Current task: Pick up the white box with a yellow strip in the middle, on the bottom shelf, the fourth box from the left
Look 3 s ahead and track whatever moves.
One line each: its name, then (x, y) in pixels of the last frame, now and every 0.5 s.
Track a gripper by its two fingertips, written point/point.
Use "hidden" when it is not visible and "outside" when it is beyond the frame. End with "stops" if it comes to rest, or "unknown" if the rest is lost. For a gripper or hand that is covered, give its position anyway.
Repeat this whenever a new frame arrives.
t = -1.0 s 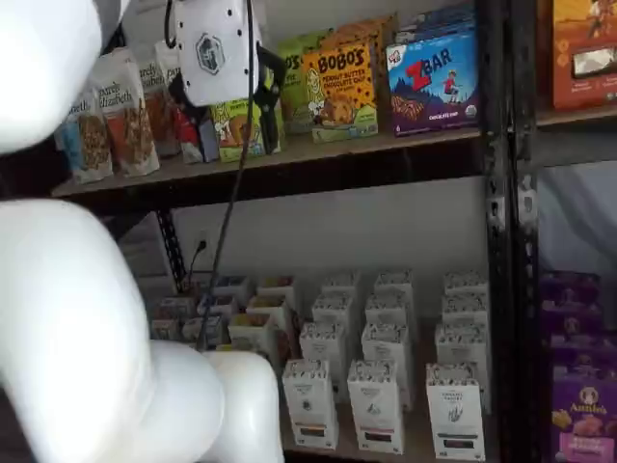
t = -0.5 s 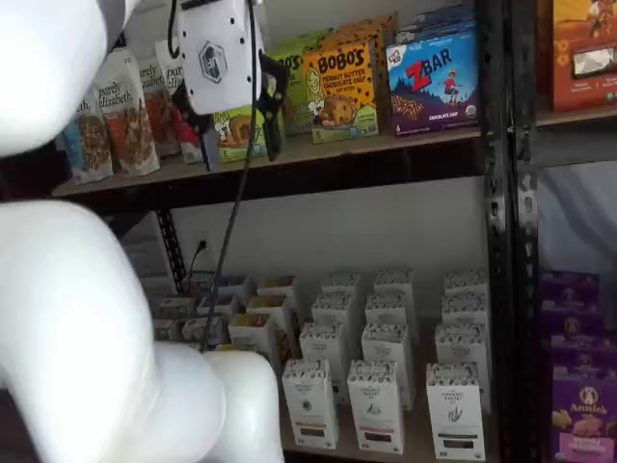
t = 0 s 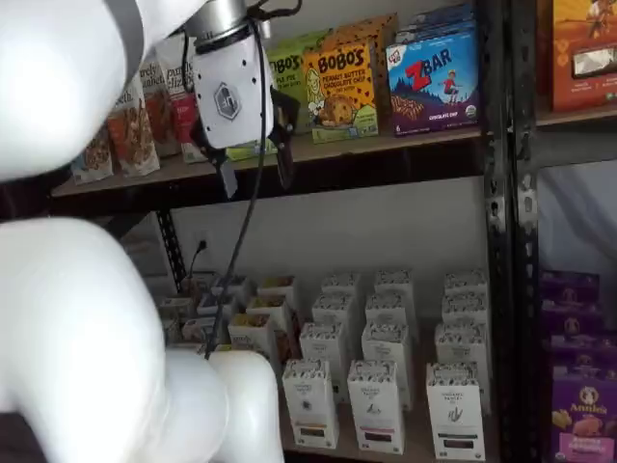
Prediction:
gripper: (232, 185)/(285, 175) (249, 227)/(298, 220) (253, 275)/(298, 268) (245, 300)/(288, 297) (241, 322)/(281, 322) (250, 338)/(287, 337) (262, 351)/(298, 351)

